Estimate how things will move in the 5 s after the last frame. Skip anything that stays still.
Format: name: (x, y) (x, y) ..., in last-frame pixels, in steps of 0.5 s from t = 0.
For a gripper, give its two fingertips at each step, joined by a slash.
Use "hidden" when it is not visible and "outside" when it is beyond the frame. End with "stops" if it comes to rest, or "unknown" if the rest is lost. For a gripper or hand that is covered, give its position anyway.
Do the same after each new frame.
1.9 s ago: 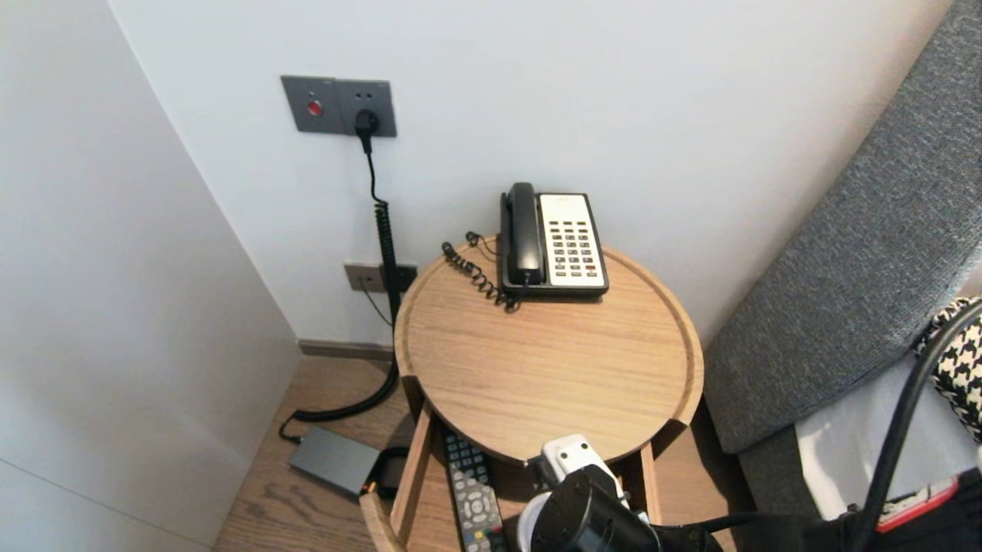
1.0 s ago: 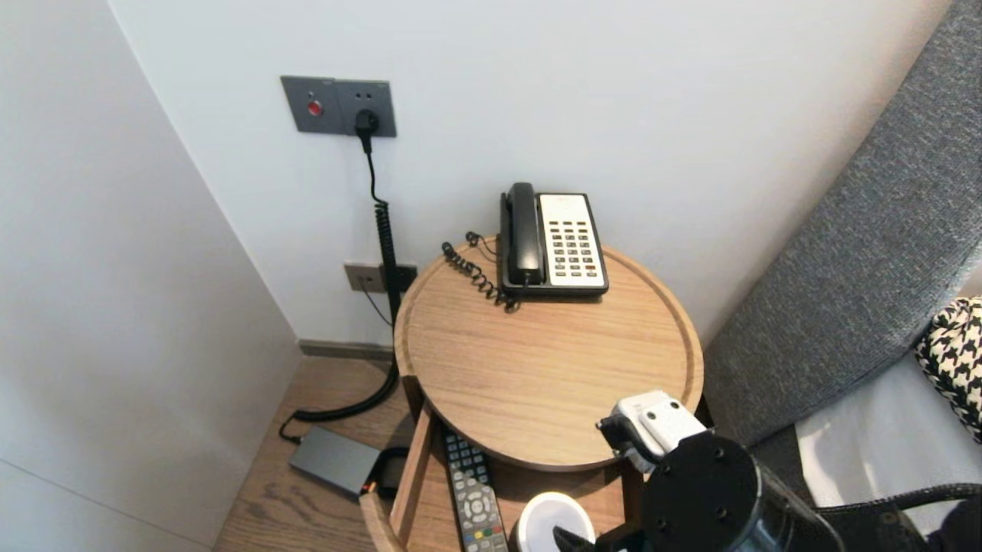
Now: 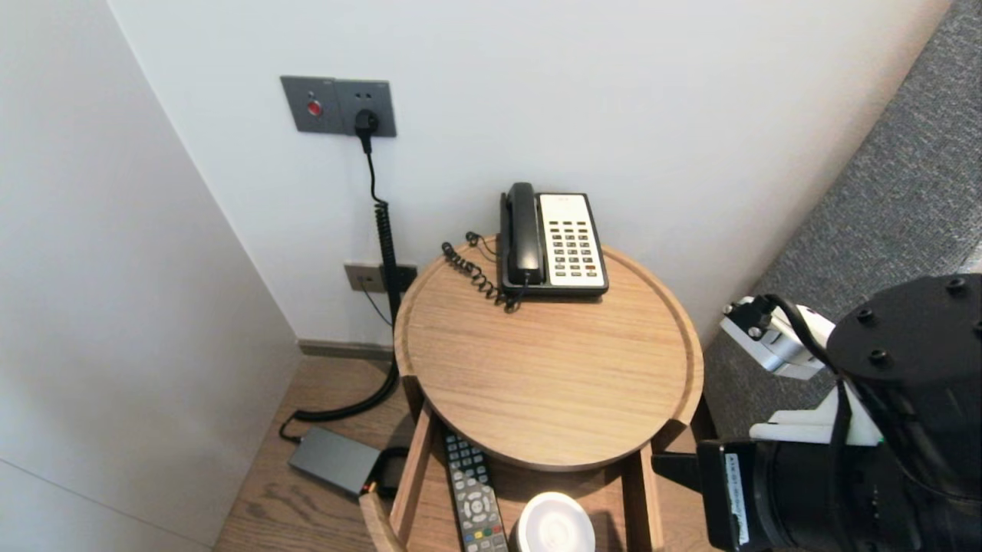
curved wooden drawer: (526, 518) (526, 518) (526, 518) (526, 518) (526, 518) (527, 515) (531, 500) (536, 476) (539, 454) stops
round white-lidded jar: (555, 535) (555, 535) (555, 535) (555, 535) (555, 535) (554, 529) (554, 500) (557, 465) hidden hidden hidden
black remote control: (476, 500) (476, 500) (476, 500) (476, 500) (476, 500) (476, 495) (480, 467) (485, 434) hidden hidden hidden
robot's right gripper: (658, 457)/(661, 456) outside outside outside outside outside outside (618, 513)/(621, 512) (609, 481)/(612, 480) (616, 487)/(619, 486) (713, 514)/(716, 513)

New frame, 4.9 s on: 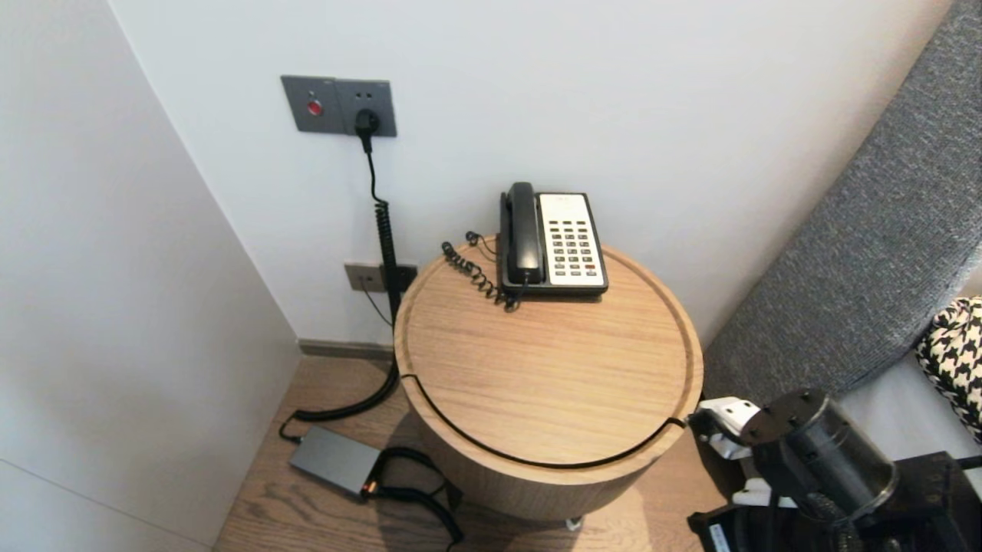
robot's right gripper: (695, 517)/(698, 516) (815, 462)/(818, 461) (886, 387)/(889, 387) outside outside outside outside stops

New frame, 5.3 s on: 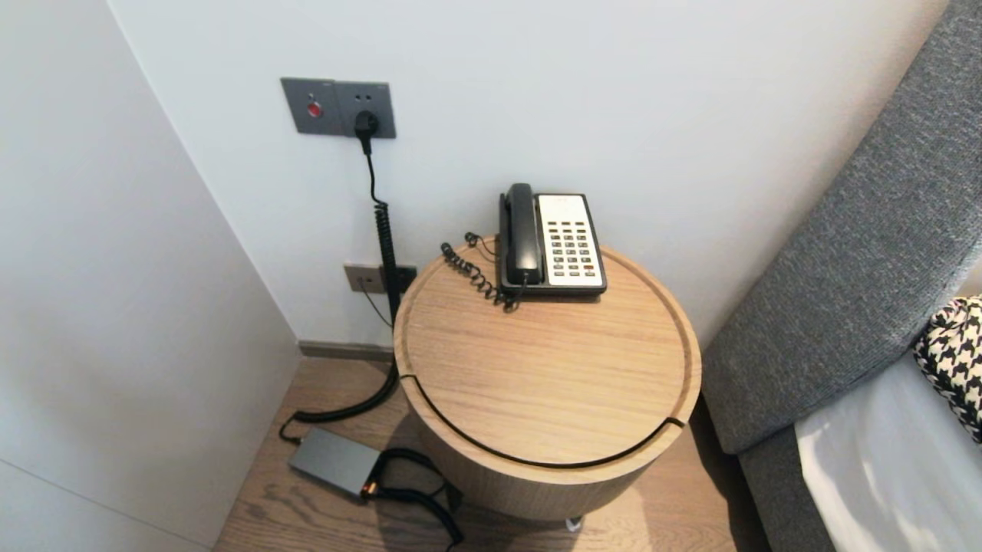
curved wooden drawer: (540, 451) (540, 451) (540, 451) (540, 451) (540, 451) (540, 451) (540, 451) (540, 451) (539, 456) (538, 468) (535, 483)
robot's left gripper: outside outside outside outside (108, 289)/(110, 289) (371, 321)/(373, 320) (437, 376)/(439, 376) (456, 400)/(457, 399) (459, 426)/(460, 425) (457, 439)/(459, 439) (465, 470)/(466, 470)

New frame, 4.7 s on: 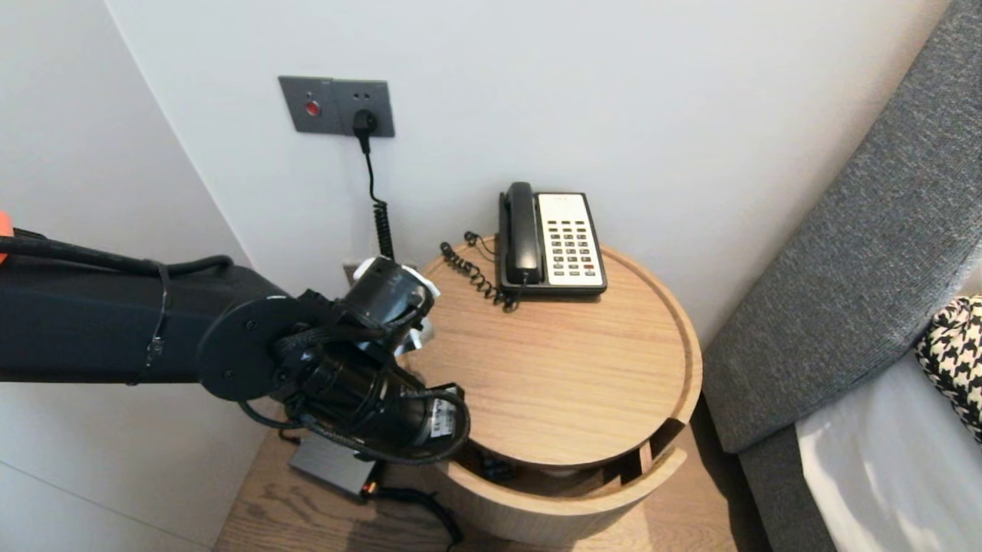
curved wooden drawer: (537, 474) (534, 492) (529, 509) (526, 519) (524, 529) stops
round white-lidded jar: (558, 452) (555, 481) (554, 511) (553, 536) (551, 550) stops
black remote control: (486, 423) (483, 448) (478, 478) (472, 495) (467, 511) (465, 518) (466, 519) (466, 518) hidden hidden hidden
robot's left gripper: (458, 452)/(460, 452) (464, 491)/(465, 491) (457, 534)/(459, 534) outside outside outside outside (464, 511)/(466, 511) (473, 518)/(475, 518) (498, 541)/(500, 542) outside

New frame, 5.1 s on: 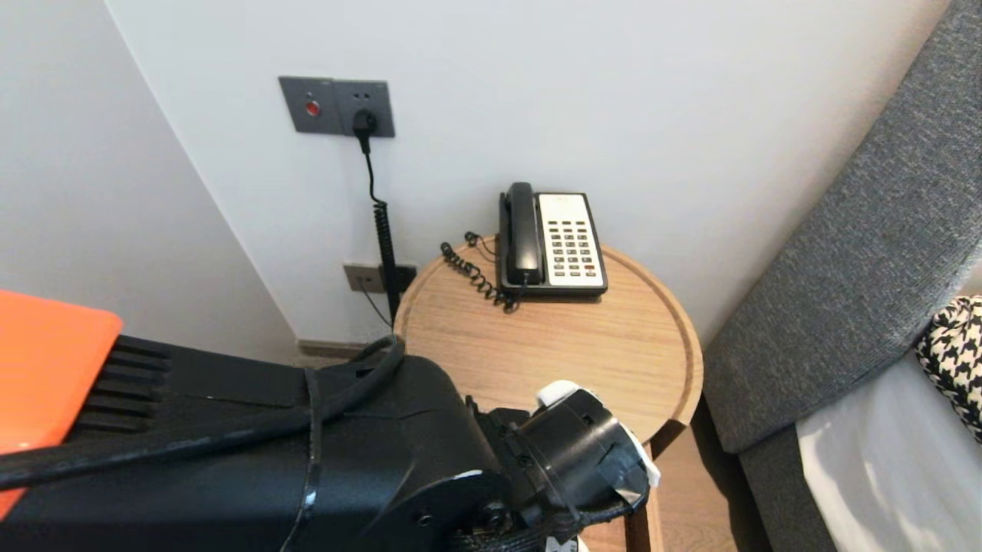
robot's left gripper: outside outside outside (511, 537)/outside (513, 528)/(612, 546) (508, 528)/(603, 546) (508, 543)/outside outside outside outside outside

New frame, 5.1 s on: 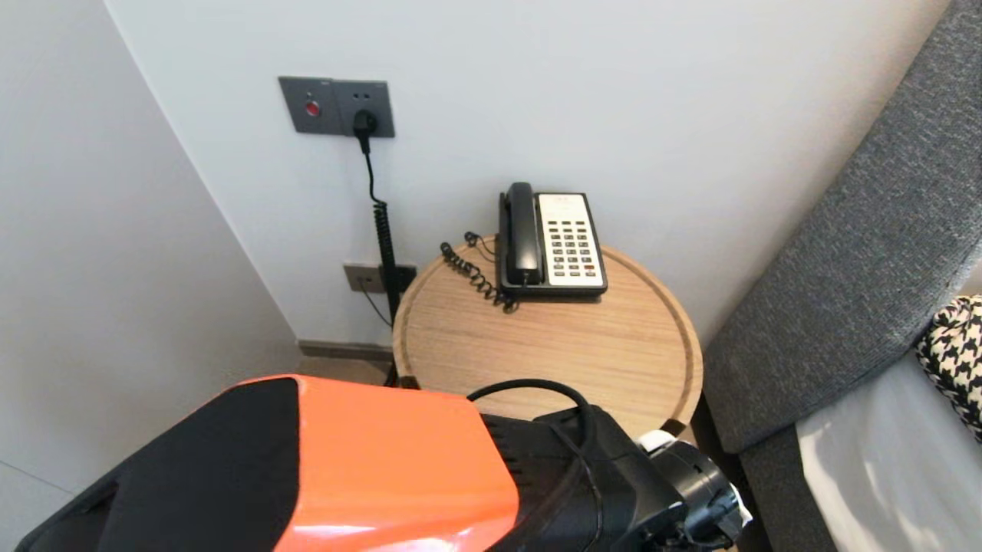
robot's left gripper: outside (519, 544)/outside (513, 539)/outside (476, 426)/(558, 434) (439, 378)/(510, 379) (413, 371)/(481, 374) (412, 371)/(478, 375) (415, 372)/(481, 376) (417, 367)/(490, 371) (413, 341)/(496, 340) (399, 330)/(465, 328)

